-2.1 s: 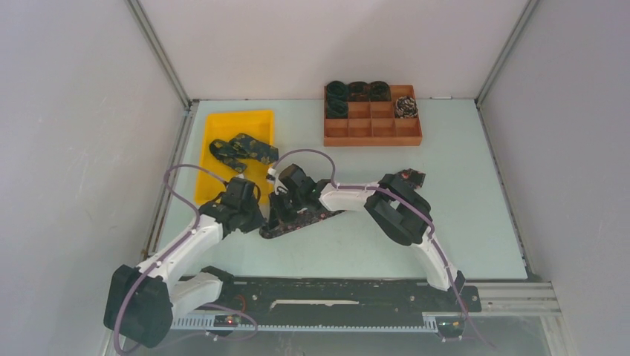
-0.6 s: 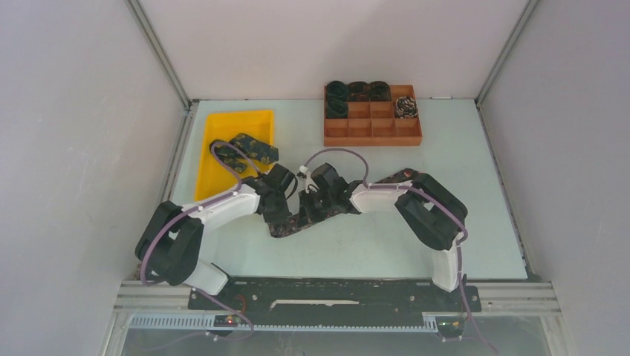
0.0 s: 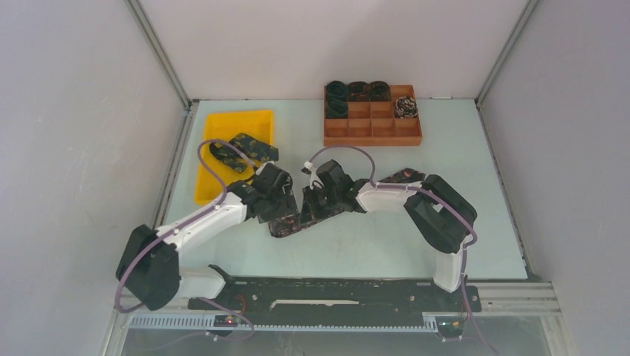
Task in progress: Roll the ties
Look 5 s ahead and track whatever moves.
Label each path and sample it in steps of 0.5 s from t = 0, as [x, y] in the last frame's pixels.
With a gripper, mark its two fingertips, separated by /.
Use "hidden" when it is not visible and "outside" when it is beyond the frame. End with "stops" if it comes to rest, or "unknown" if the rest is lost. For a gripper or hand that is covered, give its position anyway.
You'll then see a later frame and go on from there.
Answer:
robot's left gripper: [275, 217]/[295, 212] [258, 223]/[277, 216] [256, 233]/[272, 224] [264, 231]/[277, 224] [269, 231]/[279, 224] [273, 229]/[281, 224] [277, 227]/[277, 227] [271, 226]/[271, 226] [268, 224]/[268, 224] [267, 223]/[267, 223] [276, 219]/[276, 219]
robot's right gripper: [299, 222]/[299, 222] [287, 221]/[291, 220] [288, 226]/[291, 226] [289, 227]/[291, 227] [289, 227]/[292, 227] [289, 227]/[291, 227] [287, 226]/[291, 225] [284, 221]/[287, 221] [279, 225]/[280, 225] stops

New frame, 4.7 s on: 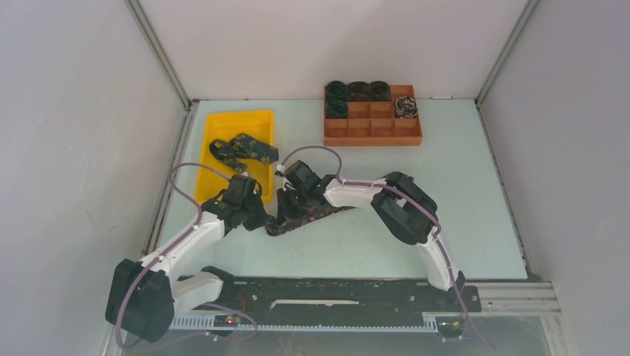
robot's left gripper: [270, 222]/[270, 222] [280, 220]/[280, 220] [282, 220]/[282, 220] [284, 220]/[290, 218] [285, 216]/[298, 212] [280, 202]/[290, 199] [279, 200]/[287, 199] [281, 204]/[286, 204] [282, 207]/[287, 207] [284, 200]/[292, 199] [273, 180]/[287, 179]
robot's right gripper: [277, 226]/[277, 226] [281, 226]/[282, 226] [286, 225]/[287, 225] [296, 219]/[296, 219] [307, 219]/[307, 219] [304, 232]/[304, 232] [297, 236]/[297, 236] [289, 232]/[289, 232] [287, 228]/[287, 228] stops

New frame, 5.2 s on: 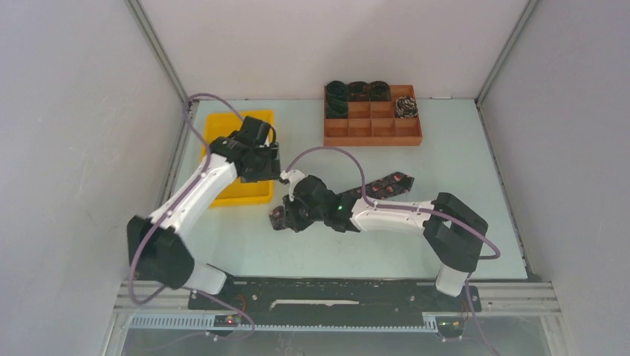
robot's left gripper: [258, 180]/[278, 178] [244, 223]/[266, 215] [255, 228]/[274, 220] [259, 225]/[277, 217] [264, 224]/[279, 216] [268, 224]/[282, 216] [269, 223]/[282, 216] [268, 221]/[282, 211] [267, 222]/[280, 212] [266, 225]/[278, 216] [265, 226]/[277, 217]
robot's right gripper: [285, 223]/[285, 223] [275, 214]/[275, 214] [279, 214]/[279, 214] [283, 217]/[283, 217] [287, 222]/[287, 222] [286, 218]/[286, 218] [286, 212]/[286, 212] [286, 213]/[286, 213] [283, 207]/[288, 206] [273, 194]/[276, 193] [280, 205]/[282, 205]

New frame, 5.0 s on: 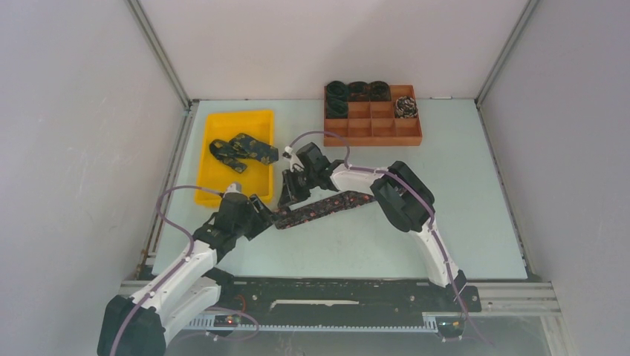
robot's left gripper: [265, 226]/[277, 217] [265, 226]/[277, 217] [266, 226]/[279, 217] [266, 225]/[279, 215] [266, 225]/[279, 216] [269, 224]/[281, 215] [277, 219]/[286, 210] [283, 215]/[284, 214] [277, 213]/[278, 212] stops
robot's right gripper: [280, 205]/[282, 205] [284, 209]/[286, 209] [282, 200]/[287, 200] [286, 207]/[289, 206] [288, 212]/[289, 212] [291, 213]/[292, 213] [292, 214]/[292, 214] [292, 213]/[292, 213] [294, 208]/[295, 208] [307, 207]/[308, 207] [325, 202]/[325, 202]

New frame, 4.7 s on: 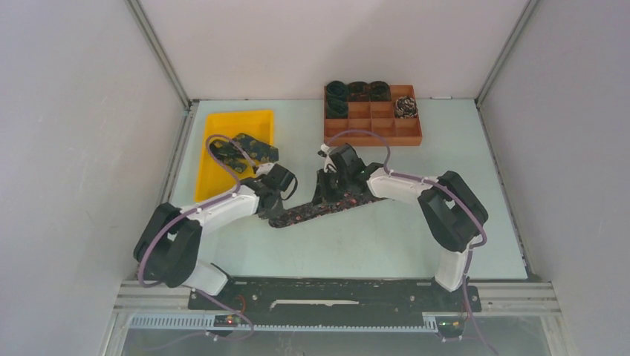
robot's left gripper: [272, 214]/[274, 214] [275, 212]/[277, 212] [282, 211]/[284, 211] [288, 211]/[292, 212] [288, 210]/[302, 212] [285, 204]/[306, 204] [259, 215]/[280, 212] [248, 220]/[268, 215] [256, 221]/[275, 215] [265, 223]/[281, 217] [274, 222]/[288, 216]
robot's right gripper: [312, 205]/[313, 205] [333, 201]/[333, 201] [342, 200]/[343, 200] [347, 201]/[347, 201] [348, 200]/[348, 200] [340, 205]/[340, 205] [308, 206]/[312, 206] [299, 211]/[301, 211] [299, 213]/[301, 213] [293, 216]/[295, 216] [295, 214]/[296, 214]

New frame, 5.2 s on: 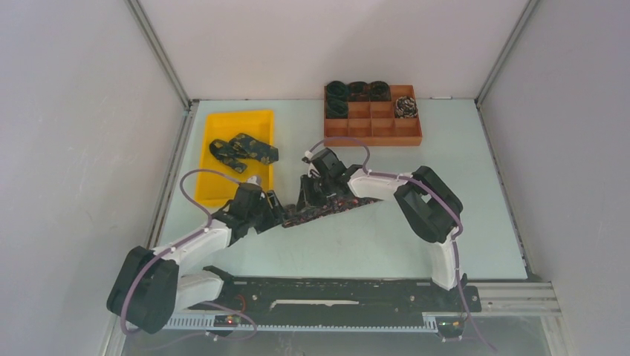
robot's right gripper: [296, 212]/[298, 212] [299, 211]/[300, 211] [299, 210]/[300, 210] [295, 214]/[297, 214] [294, 217]/[296, 217] [296, 216]/[298, 216] [297, 208]/[299, 208] [302, 204]/[304, 204] [312, 203]/[313, 203] [327, 197]/[328, 197] [340, 185]/[341, 186]

